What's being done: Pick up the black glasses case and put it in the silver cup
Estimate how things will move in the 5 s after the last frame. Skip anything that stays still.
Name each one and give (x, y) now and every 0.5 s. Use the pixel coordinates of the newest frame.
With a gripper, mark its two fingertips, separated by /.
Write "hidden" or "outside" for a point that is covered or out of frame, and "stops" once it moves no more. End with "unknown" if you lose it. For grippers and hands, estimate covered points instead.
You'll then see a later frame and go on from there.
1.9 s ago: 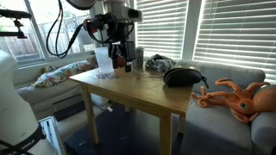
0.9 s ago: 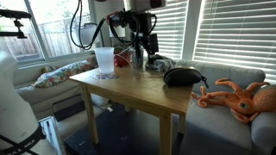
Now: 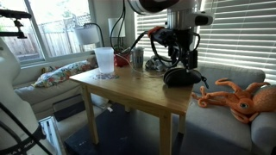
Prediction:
black glasses case: (182, 77) (182, 77) (179, 71) (179, 63) (163, 44) (152, 35) (144, 30) (143, 29) (144, 28) stops
gripper: (187, 76)/(175, 67) (188, 82)/(180, 75) (184, 79)/(183, 77) (185, 68)/(184, 67) (169, 45)/(168, 45) (152, 30)/(150, 30) (151, 30)/(150, 30) (146, 28)/(145, 28) (150, 27)/(149, 27) stops

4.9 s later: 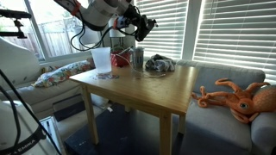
black glasses case: (145, 30) (145, 30) (144, 27) (145, 24) (144, 21) (142, 18) (142, 17) (141, 21) (141, 29) (142, 35) (142, 38)
gripper: (149, 28)/(148, 28) (149, 28)/(148, 28) (148, 25)/(147, 26) (150, 20)/(149, 20) (148, 18)/(147, 18) (147, 12)/(146, 13) (145, 13)/(144, 13) (144, 17)/(143, 17) (144, 26)/(143, 27) (145, 33)/(145, 34) (146, 37)/(145, 37)

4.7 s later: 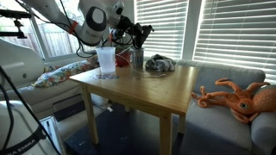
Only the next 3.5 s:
black glasses case: (142, 37) (142, 39) (142, 41) stops
gripper: (145, 34)/(144, 35) (146, 38)/(145, 38) (146, 40)/(145, 40) (147, 39)/(142, 40) (145, 34)/(137, 37) (142, 30)/(134, 33) (138, 29)/(129, 33) (134, 30)/(125, 35)

